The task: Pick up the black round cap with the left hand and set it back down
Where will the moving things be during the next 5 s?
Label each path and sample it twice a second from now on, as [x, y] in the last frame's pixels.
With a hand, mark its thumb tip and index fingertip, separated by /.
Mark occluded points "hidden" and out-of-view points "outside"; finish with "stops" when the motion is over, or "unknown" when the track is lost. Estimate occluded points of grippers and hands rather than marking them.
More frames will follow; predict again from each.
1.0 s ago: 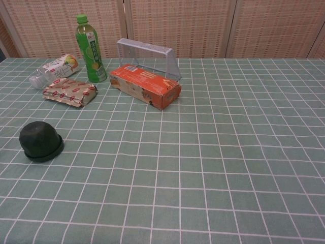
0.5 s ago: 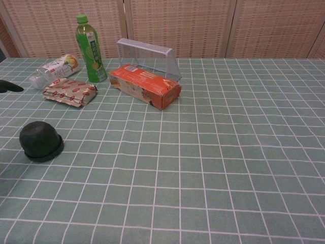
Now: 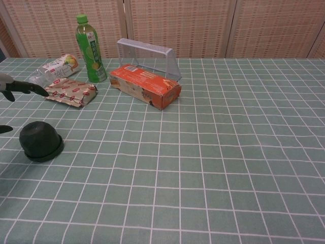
black round cap: [40, 140] [40, 140] [40, 140] [40, 140] [35, 143] [25, 149] [23, 150] [30, 143] [50, 113] [64, 83] [57, 85]
black round base dish: [44, 148] [44, 148] [44, 148] [44, 148] [38, 151] [28, 156] [27, 158] [34, 151] [60, 120] [81, 88] [74, 89]
left robot hand: [13, 129]/[48, 96] [24, 142]/[63, 115] [29, 150]/[64, 126] [30, 154]/[63, 131] [25, 156]/[58, 138] [16, 159]/[50, 148] [14, 161]/[49, 148] [20, 155]/[55, 140] [40, 122]/[73, 104] [54, 87]/[88, 68] [35, 99]/[62, 83]

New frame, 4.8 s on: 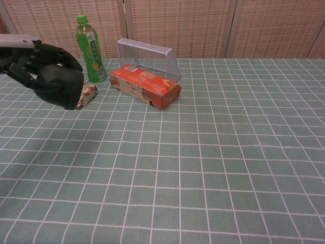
black round cap: [57, 85] hidden hidden [52, 112] [51, 120] [43, 137] [45, 134] [45, 134] [45, 134] [51, 130] [30, 112]
black round base dish: [74, 89] hidden hidden [58, 120] [59, 128] [47, 145] [48, 141] [48, 141] [48, 141] [55, 138] [56, 138]
left robot hand: [47, 88]/[82, 71] [18, 116]/[31, 103] [17, 129]/[28, 116] [46, 123]/[74, 106] [45, 130]/[75, 114] [34, 150]/[68, 133] [35, 148]/[75, 121] [35, 143]/[74, 115] [34, 141]/[67, 118] [40, 136]/[66, 118] [17, 117]/[46, 101]

